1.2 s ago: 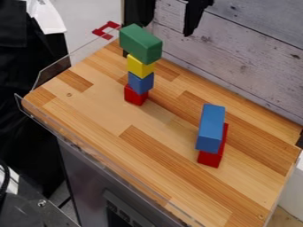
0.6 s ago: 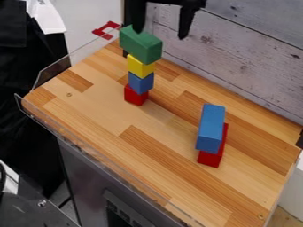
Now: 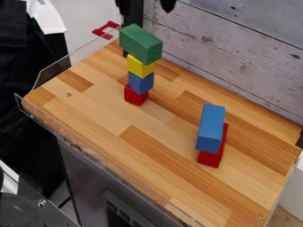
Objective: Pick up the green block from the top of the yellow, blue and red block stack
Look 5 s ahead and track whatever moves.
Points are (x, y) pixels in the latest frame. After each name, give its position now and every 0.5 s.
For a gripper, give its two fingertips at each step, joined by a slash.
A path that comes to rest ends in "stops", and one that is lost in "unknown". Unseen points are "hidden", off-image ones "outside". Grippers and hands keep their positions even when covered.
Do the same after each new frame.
green rectangular block: (141, 44) (141, 44) (141, 44) (141, 44) (141, 44) (138, 45) (144, 27) (160, 13) (189, 42) (176, 72) (166, 100)
black robot gripper: (125, 15)/(168, 12) (129, 30)/(164, 16) (134, 38)/(166, 23) (129, 43)/(160, 28) (129, 52)/(159, 36) (133, 56)/(154, 43) (136, 35)/(160, 27) (146, 17)/(175, 16) (174, 45)/(203, 49) (161, 74)/(188, 80) (151, 101)/(178, 110)

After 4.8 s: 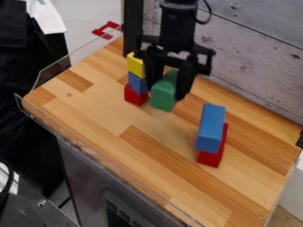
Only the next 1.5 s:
green rectangular block: (168, 90) (164, 113) (166, 126) (156, 142)
black robot gripper: (153, 91)/(179, 99) (149, 113)/(177, 123) (151, 127)/(178, 136) (142, 141)/(170, 148)

